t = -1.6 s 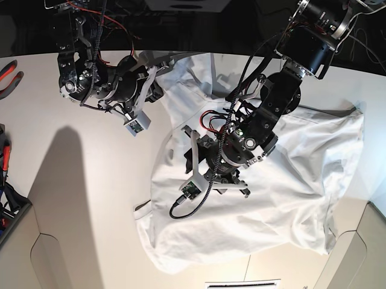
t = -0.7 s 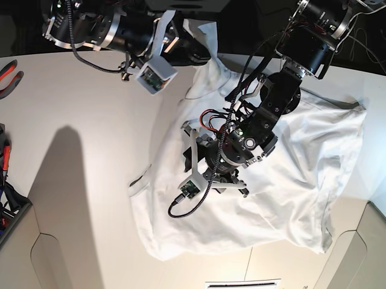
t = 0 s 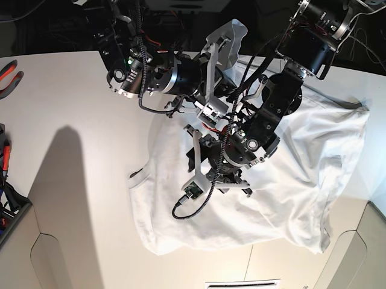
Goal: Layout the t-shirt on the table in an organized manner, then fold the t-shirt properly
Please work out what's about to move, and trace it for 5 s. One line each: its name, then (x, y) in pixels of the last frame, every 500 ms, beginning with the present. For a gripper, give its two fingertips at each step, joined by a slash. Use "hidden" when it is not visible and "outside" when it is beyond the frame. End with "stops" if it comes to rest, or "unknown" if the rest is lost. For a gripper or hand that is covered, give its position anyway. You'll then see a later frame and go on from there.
white t-shirt: (249, 164) (246, 161) (243, 159) stops
robot's left gripper: (204, 179)/(192, 166) (230, 193)/(217, 183) (261, 204)/(247, 197) (264, 204)/(250, 197) (267, 176)/(254, 168) (258, 172)/(245, 164) (194, 172)/(176, 159) (190, 170)/(172, 155) (184, 165)/(165, 150) (183, 157)/(166, 143) (187, 172)/(186, 171)
robot's right gripper: (230, 95)/(230, 96) (230, 108)/(216, 121) (231, 109)/(216, 122) (211, 125)/(196, 137) (134, 200)/(134, 200) (109, 167)/(99, 164) (110, 143)/(102, 140) stops

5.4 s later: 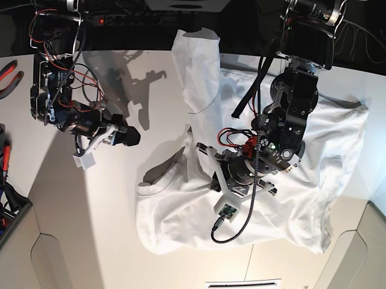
white t-shirt: (248, 161) (251, 161) (252, 161) (253, 160) (252, 159) (244, 157) (233, 155) (224, 156) (222, 156) (221, 156) (219, 154)
robot's left gripper: (218, 183)/(217, 183) (232, 185)/(231, 184) (232, 185)/(231, 184) (234, 185)/(233, 185) (250, 186)/(248, 185) (271, 192)/(257, 183) (292, 168)/(279, 159) (309, 136)/(297, 128) (315, 131)/(303, 123) (316, 131)/(304, 124) (320, 132)/(309, 124)
robot's right gripper: (134, 144)/(125, 142) (188, 140)/(173, 144) (211, 155)/(195, 162) (206, 158)/(206, 158) (194, 167)/(194, 167) (160, 168)/(159, 168) (127, 155)/(126, 155) (98, 160)/(97, 160) (97, 164)/(90, 167) (86, 160)/(86, 161) (65, 159)/(65, 159)

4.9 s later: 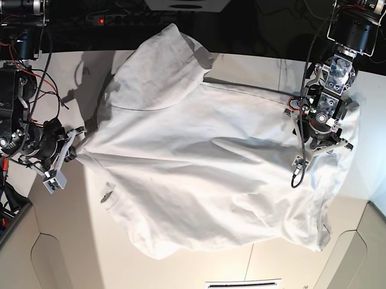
white t-shirt: (218, 155) (221, 152) (221, 152) (221, 152) (210, 150) (199, 148) (197, 148) (196, 148) (197, 148) stops
robot's left gripper: (317, 132)/(305, 124) (328, 133)/(316, 125) (313, 164)/(300, 156) (335, 173)/(322, 166) (340, 163)/(326, 157) (340, 130)/(327, 125) (313, 114)/(312, 114) (310, 128)/(309, 128) (308, 111)/(308, 111) (328, 109)/(328, 109) (329, 115)/(328, 114)
robot's right gripper: (69, 160)/(68, 160) (61, 158)/(61, 159) (77, 174)/(71, 175) (146, 130)/(145, 130) (124, 112)/(124, 112) (85, 115)/(85, 115) stops

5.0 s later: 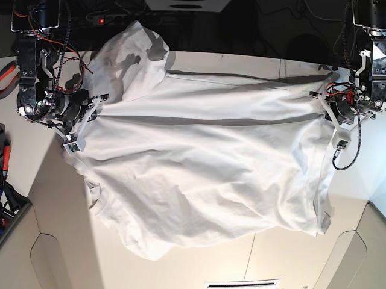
white t-shirt: (199, 149) (199, 148) (198, 148) (198, 148) (198, 148) (199, 148) (199, 148) (199, 148) (199, 148) (199, 150) (196, 162)
robot's left gripper: (329, 115)/(328, 114) (333, 133)/(320, 128) (349, 137)/(335, 132) (362, 134)/(350, 131) (379, 120)/(369, 119) (379, 121)/(368, 120) (362, 105)/(349, 105) (350, 78)/(339, 83) (339, 78)/(329, 83) (337, 94)/(336, 94) outside
robot's right gripper: (85, 114)/(85, 114) (91, 131)/(83, 133) (55, 140)/(47, 142) (21, 104)/(14, 106) (64, 89)/(56, 86) (81, 98)/(77, 95) (77, 102)/(76, 102) (77, 102)/(76, 102) (77, 102)/(76, 102) (73, 111)/(73, 111) (37, 169)/(36, 169)

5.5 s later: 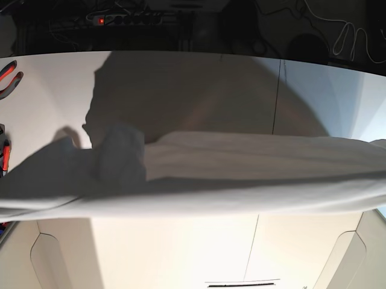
white t-shirt: (194, 175) (195, 184) (211, 158) (218, 139) stops
robot's left gripper: outside outside outside (363, 230)/(362, 230) (379, 215)/(362, 218) outside/(377, 235) outside outside outside stops
robot's right gripper: outside outside outside (49, 263)/(49, 263) (64, 243)/(63, 243) (82, 246)/(79, 246) (178, 189)/(170, 205) (161, 200)/(146, 216) (156, 176)/(140, 180) (179, 165)/(164, 173) (212, 208)/(212, 208)

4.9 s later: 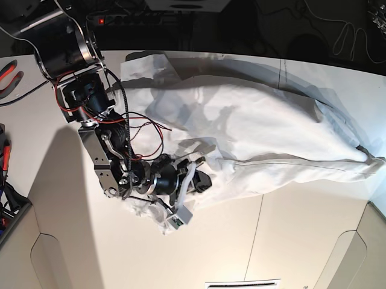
white t-shirt: (217, 137) (217, 137) (217, 137) (217, 137) (217, 137) (217, 138) (217, 142) (217, 148) stops
robot's left gripper: outside outside outside outside outside outside outside outside (365, 169)/(365, 170) (303, 126)/(303, 126) (311, 136)/(311, 136)
robot's right gripper: (203, 191)/(203, 191) (177, 210)/(163, 215) (174, 186)/(158, 188) (177, 191)/(177, 191) (184, 195)/(172, 197) (173, 188)/(172, 188) (198, 269)/(197, 269) (198, 283)/(179, 287) (160, 221)/(160, 221) (159, 190)/(159, 190) (154, 173)/(154, 173)

